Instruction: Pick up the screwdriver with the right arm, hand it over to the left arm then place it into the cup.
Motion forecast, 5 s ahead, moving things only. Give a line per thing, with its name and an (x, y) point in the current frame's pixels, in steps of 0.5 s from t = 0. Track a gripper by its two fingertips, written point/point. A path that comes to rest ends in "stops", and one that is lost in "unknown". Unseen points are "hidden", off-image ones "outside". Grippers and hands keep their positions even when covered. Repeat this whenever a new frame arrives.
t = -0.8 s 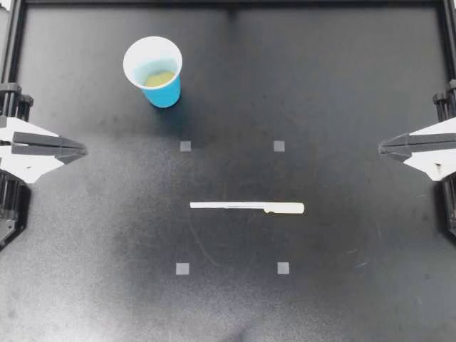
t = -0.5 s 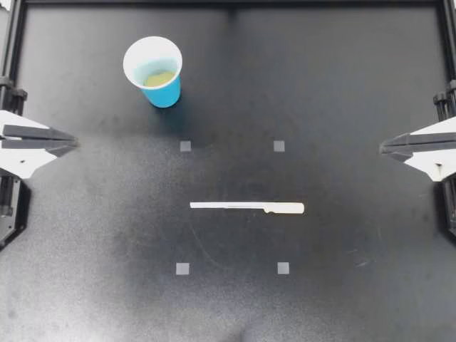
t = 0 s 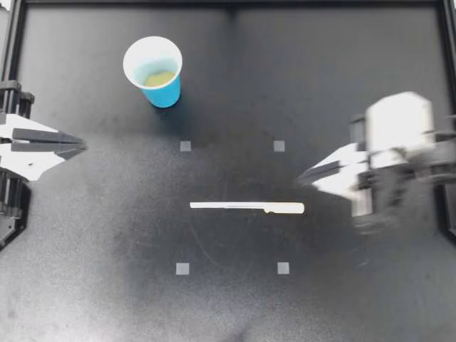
yellow-handled screwdriver: (266, 207) (266, 207) (266, 207) (266, 207) (262, 204) (245, 188) (226, 174) (212, 170) (208, 169) (205, 169) (200, 168)
robot's left gripper: (74, 143)/(73, 148) (76, 146)/(75, 151) (75, 147)/(75, 152) (75, 147)/(75, 152) (79, 148)/(78, 153) (123, 143)/(121, 178) (178, 135)/(177, 184) (190, 135)/(189, 182) (194, 155)/(194, 160) (195, 156)/(195, 159) (188, 156)/(188, 159)
robot's right gripper: (303, 182)/(303, 179) (275, 214)/(278, 178) (271, 221)/(273, 187) (271, 218)/(273, 194) (272, 209)/(272, 203) (255, 194)/(256, 188) (235, 179)/(235, 172) (221, 176)/(221, 169) (219, 174)/(219, 167) (219, 175)/(219, 163) (223, 186)/(226, 137)

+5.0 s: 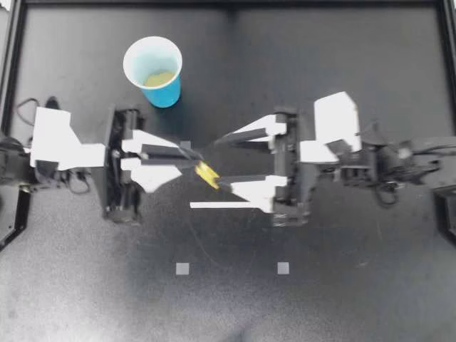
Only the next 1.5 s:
yellow-handled screwdriver: (200, 168) (145, 63) (142, 50) (148, 71)
robot's left gripper: (188, 156)/(188, 159) (126, 46)/(128, 48) (133, 39)/(135, 42) (132, 33)/(152, 58)
robot's right gripper: (223, 186)/(226, 137) (265, 177)/(265, 126) (270, 175)/(270, 123) (270, 175)/(270, 124)

